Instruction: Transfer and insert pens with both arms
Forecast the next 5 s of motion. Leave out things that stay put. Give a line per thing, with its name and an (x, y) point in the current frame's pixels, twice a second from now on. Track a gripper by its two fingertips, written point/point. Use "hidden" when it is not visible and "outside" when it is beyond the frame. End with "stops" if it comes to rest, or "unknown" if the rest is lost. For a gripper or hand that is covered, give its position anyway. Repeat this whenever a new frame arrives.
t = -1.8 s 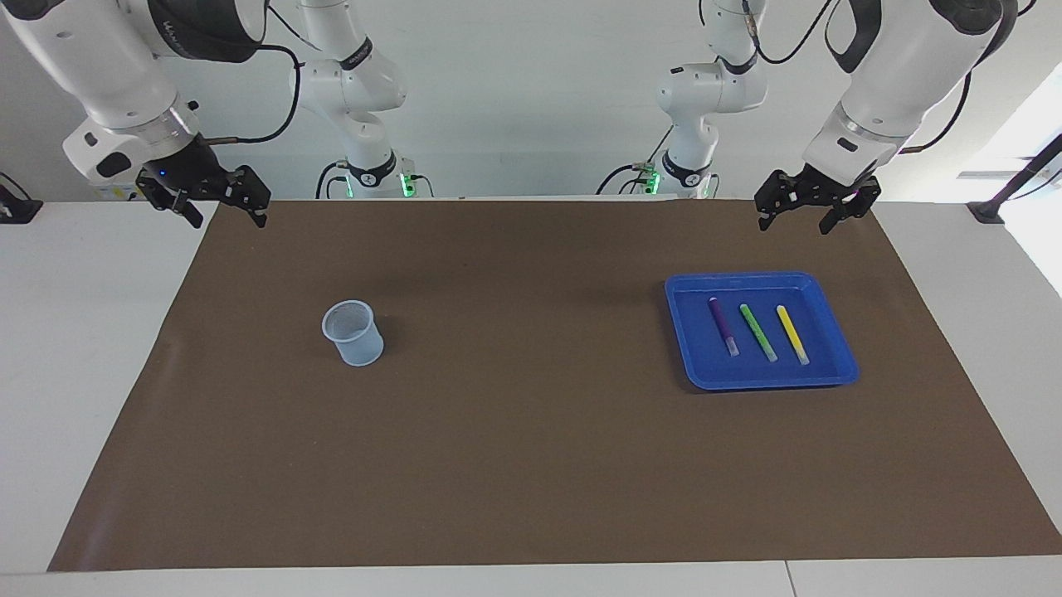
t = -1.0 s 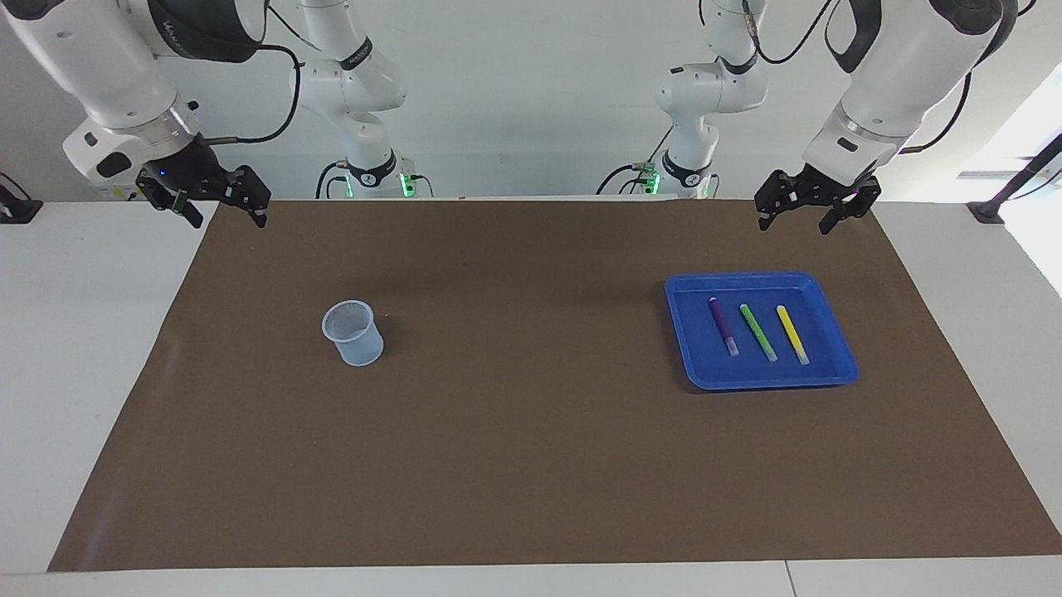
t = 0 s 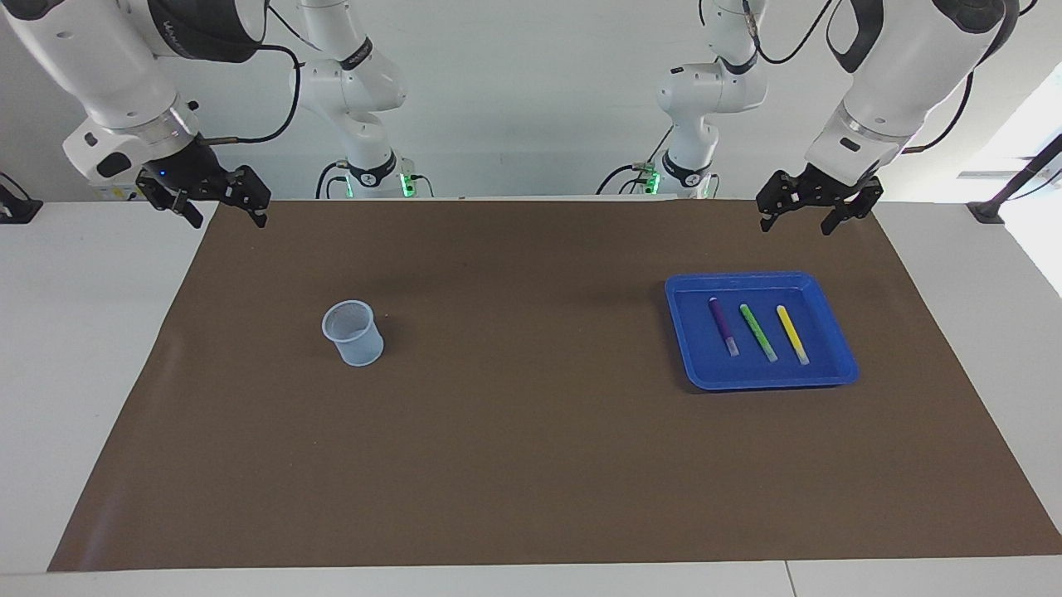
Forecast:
robot's left gripper: (768, 227)/(824, 229) (769, 226)/(825, 228) (790, 231)/(843, 229) (775, 262)/(823, 259) (783, 298)/(827, 300) (775, 317)/(813, 319) (773, 328)/(806, 329) (776, 332)/(803, 333) (785, 335)/(796, 335) (792, 338)/(800, 339) (806, 329)/(814, 330)

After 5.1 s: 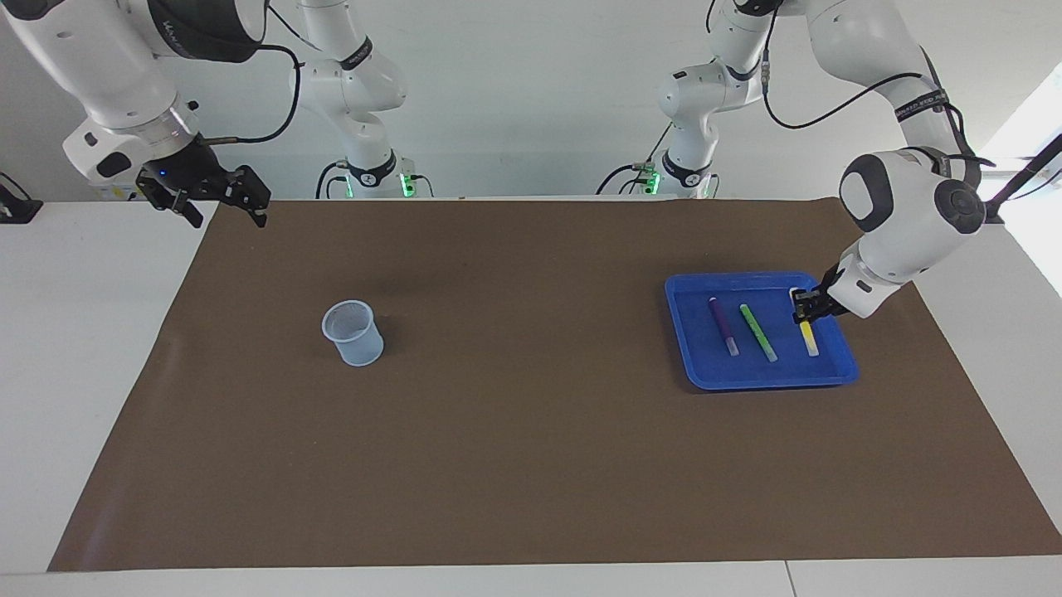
yellow pen: (805, 322) (736, 296) (675, 273) (580, 256) (549, 254) (546, 247) (546, 244) (544, 242) (544, 242) (544, 242) (511, 238)
robot's left gripper: (804, 326)/(812, 326) (743, 302)/(748, 298) (668, 277)/(670, 270) (595, 260)/(596, 252) (545, 260)/(544, 251) (542, 255)/(541, 247) (542, 252)/(541, 244) (541, 250)/(539, 242) (541, 250)/(539, 242) (541, 250)/(540, 242) (554, 258)/(546, 214)
robot's right gripper: (201, 223)/(260, 223) (252, 223)/(310, 215) (344, 221)/(385, 197) (427, 204)/(461, 179) (483, 207)/(520, 181) (497, 224)/(530, 204) (508, 236)/(539, 218) (514, 237)/(535, 225) (520, 239)/(529, 234) (520, 239)/(527, 235) (474, 229)/(482, 226)

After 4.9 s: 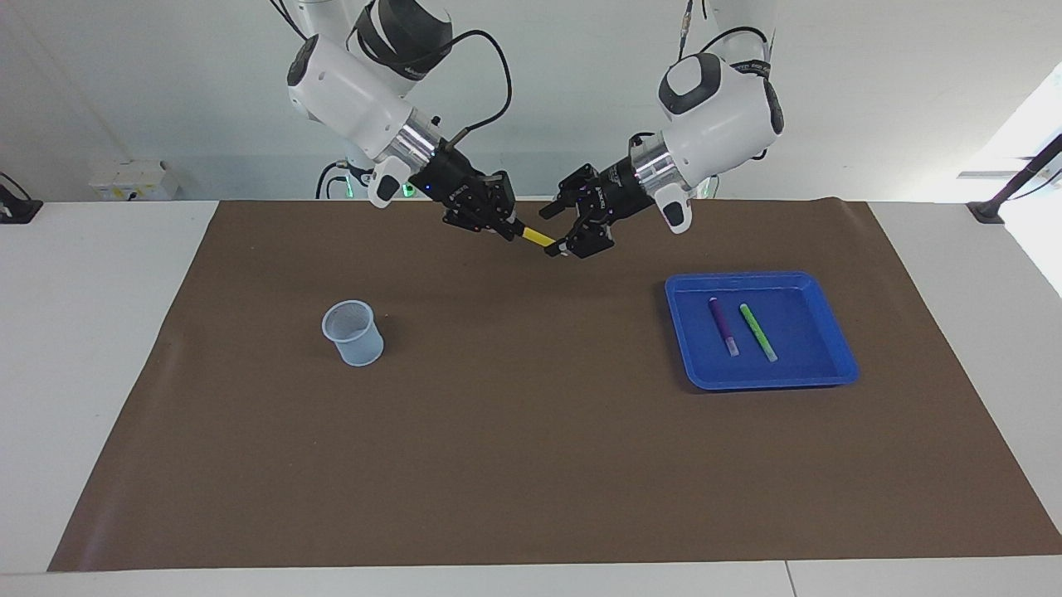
yellow pen: (538, 237) (398, 243) (353, 256) (330, 301) (336, 311) (345, 323) (353, 333) stops
robot's left gripper: (550, 255)/(543, 217) (588, 275)/(579, 234) (649, 302)/(638, 263) (685, 322)/(671, 286) (722, 323)/(739, 298) (751, 332)/(790, 324) (753, 339)/(791, 335) (744, 334)/(776, 331) (746, 335)/(770, 333) (754, 336)/(761, 336) (758, 335)/(765, 334)
robot's right gripper: (495, 233)/(503, 229) (380, 237)/(390, 233) (334, 265)/(345, 262) (312, 302)/(323, 299) (326, 309)/(336, 307) (316, 309)/(350, 299) (335, 287)/(384, 266) (393, 260)/(430, 239) (397, 223)/(440, 202) (419, 214)/(462, 189) (464, 205)/(503, 182)

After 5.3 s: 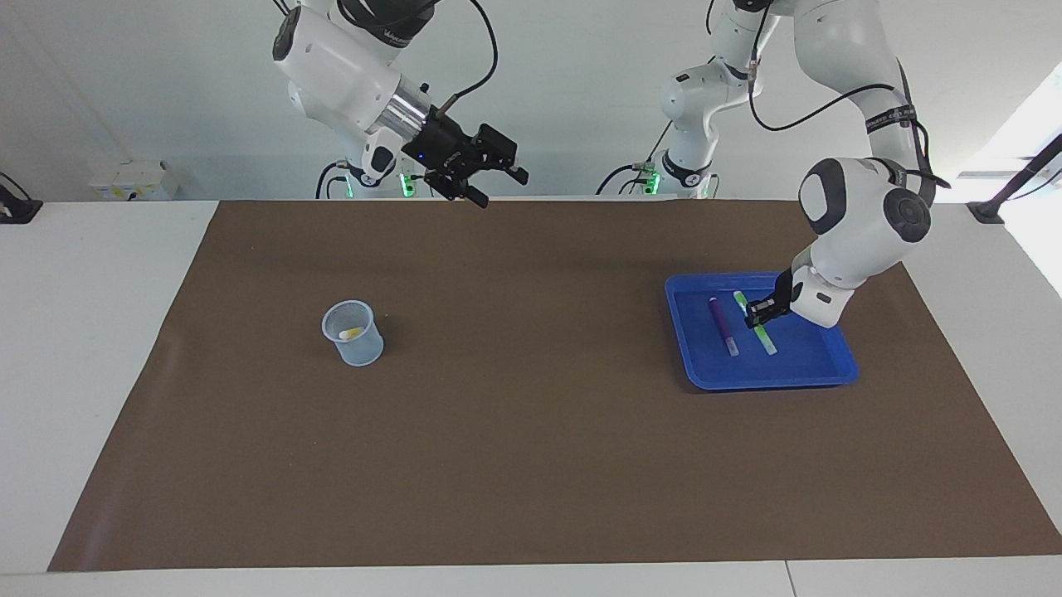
green pen: (755, 322) (714, 305) (664, 278) (599, 242) (588, 234) (584, 230) (581, 227) (575, 228) (459, 248) (374, 273) (346, 298)
robot's left gripper: (757, 328)/(763, 326) (698, 308)/(701, 303) (631, 277)/(632, 270) (589, 248)/(590, 241) (577, 236)/(578, 229) (574, 233)/(575, 226) (578, 234)/(579, 227) (581, 242)/(581, 216) (635, 267)/(636, 232) (672, 285)/(694, 262) (706, 319)/(747, 313)
robot's right gripper: (487, 203)/(525, 181) (508, 208)/(544, 187) (533, 208)/(558, 193) (542, 207)/(564, 193) (547, 210)/(567, 198) (553, 210)/(572, 199) (557, 212)/(564, 208) (546, 214)/(553, 210) (418, 226)/(427, 221) (343, 266)/(353, 262) (323, 290)/(332, 286)

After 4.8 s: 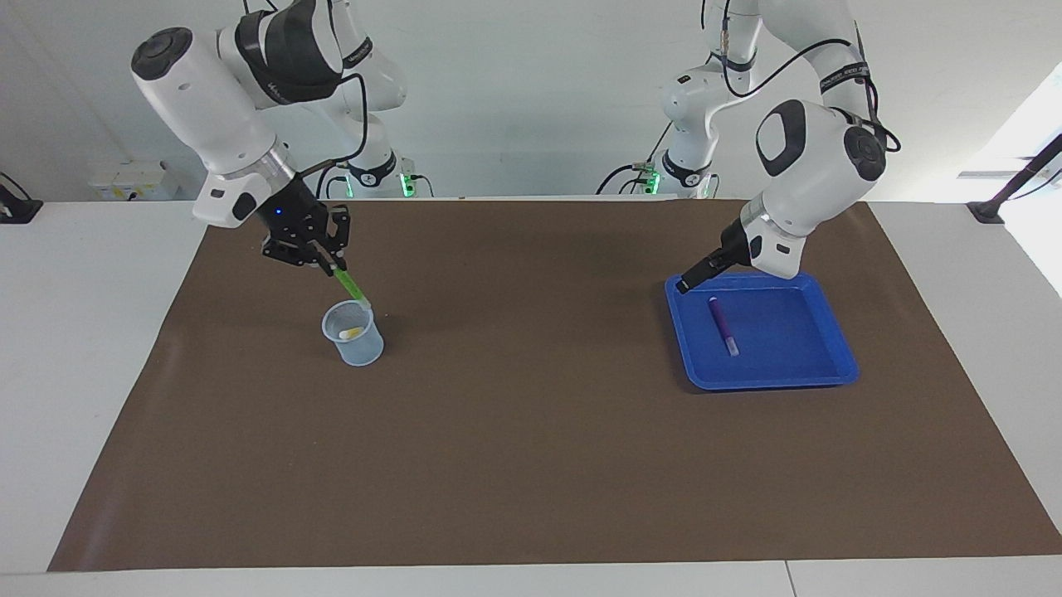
green pen: (352, 287) (344, 311) (352, 328) stops
purple pen: (724, 325) (724, 325) (724, 325) (725, 325) (726, 325) (730, 318) (727, 304) (653, 269) (602, 243) (574, 229) (569, 226)
robot's left gripper: (695, 301)/(729, 288) (705, 330)/(746, 330) (700, 336)/(737, 338) (705, 338)/(736, 341) (721, 341)/(729, 342) (729, 338)/(737, 338) (724, 316)/(731, 314) (648, 282)/(652, 276) (609, 259)/(610, 252) (577, 241)/(578, 234) (572, 241)/(572, 234)
robot's right gripper: (318, 285)/(328, 280) (327, 299)/(337, 295) (314, 299)/(348, 285) (360, 256)/(403, 228) (470, 210)/(509, 190) (521, 205)/(557, 187) (516, 207)/(550, 190) (516, 221)/(551, 200) (528, 218)/(563, 197) (534, 218)/(566, 198) (545, 215)/(569, 201)

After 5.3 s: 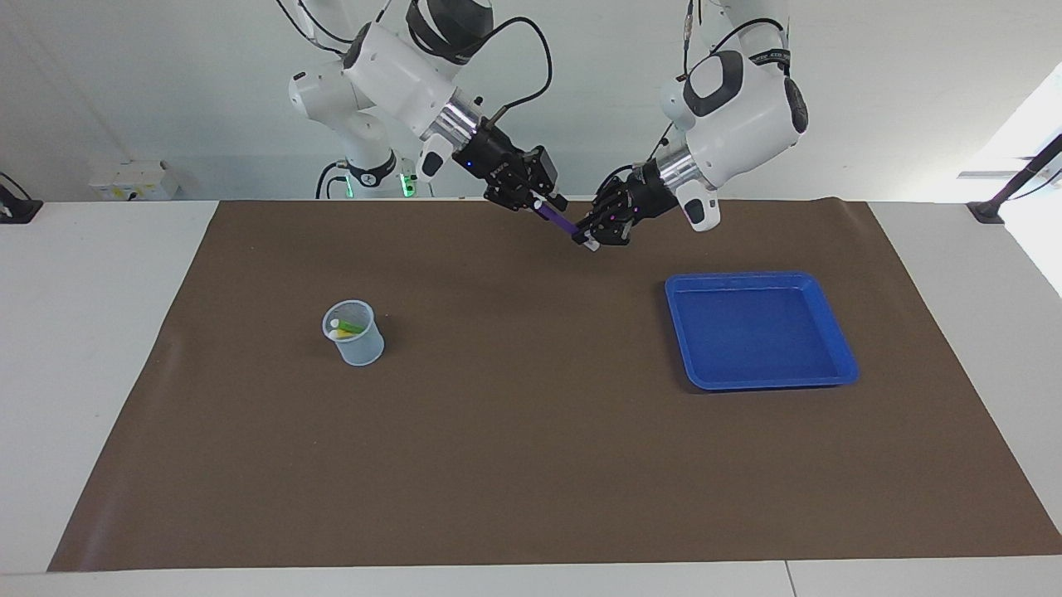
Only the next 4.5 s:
purple pen: (568, 226) (568, 226) (539, 228) (449, 253) (366, 284) (349, 306) (350, 322) stops
robot's left gripper: (573, 242)/(573, 235) (577, 243)/(577, 236) (579, 252)/(579, 221) (614, 265)/(615, 229) (670, 271)/(694, 248) (704, 258)/(743, 240) (738, 229)/(789, 217) (761, 189)/(817, 188) (774, 188)/(831, 185) (772, 187)/(828, 185)
robot's right gripper: (550, 216)/(565, 206) (553, 216)/(560, 212) (537, 217)/(545, 214) (431, 242)/(441, 238) (336, 280)/(346, 276) (329, 298)/(339, 294) (296, 299)/(338, 284) (256, 243)/(314, 231) (247, 251)/(305, 243) (225, 246)/(284, 240)

